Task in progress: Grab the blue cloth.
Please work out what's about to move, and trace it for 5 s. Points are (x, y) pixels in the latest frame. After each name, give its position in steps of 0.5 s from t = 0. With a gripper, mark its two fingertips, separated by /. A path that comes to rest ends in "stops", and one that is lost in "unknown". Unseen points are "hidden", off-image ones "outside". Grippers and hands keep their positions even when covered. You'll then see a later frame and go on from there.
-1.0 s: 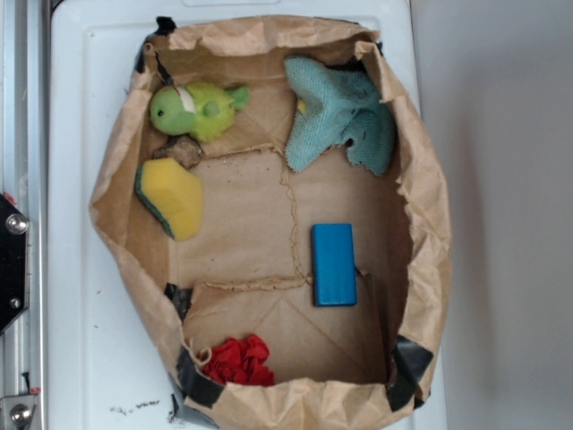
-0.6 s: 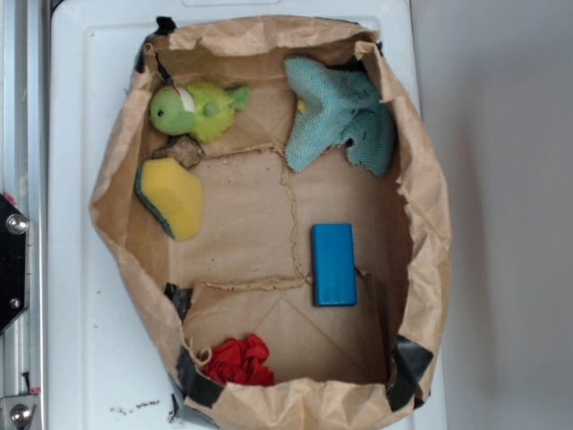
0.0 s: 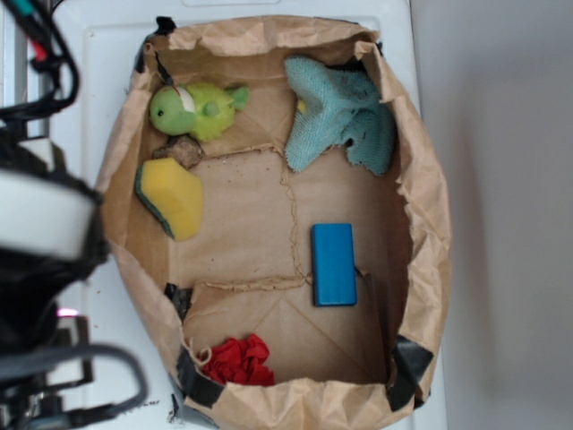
robot's right gripper: (119, 178)/(137, 306) (258, 167)/(295, 275) (308, 163)/(361, 249) (315, 153)/(375, 227) (314, 153)/(373, 228) (308, 134)/(365, 203) (312, 109)/(368, 171) (326, 88)/(384, 144) (338, 86)/(395, 138) (359, 100)/(387, 125) (362, 109)/(378, 125)

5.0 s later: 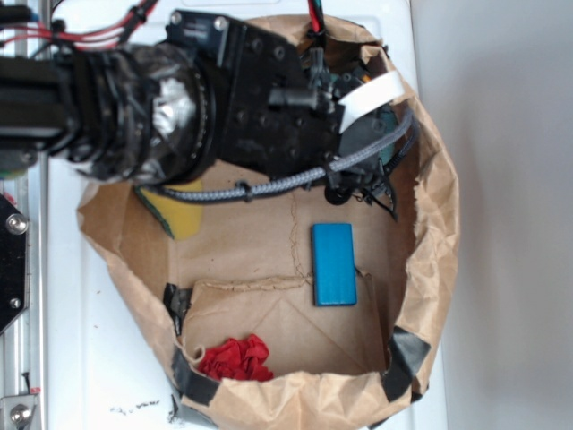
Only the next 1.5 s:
blue cloth: (346, 116) (336, 137) (299, 178) (256, 226)
robot's right gripper: (362, 109)/(378, 125) (348, 143)/(358, 165) (311, 169)/(315, 196) (272, 206)/(273, 237)

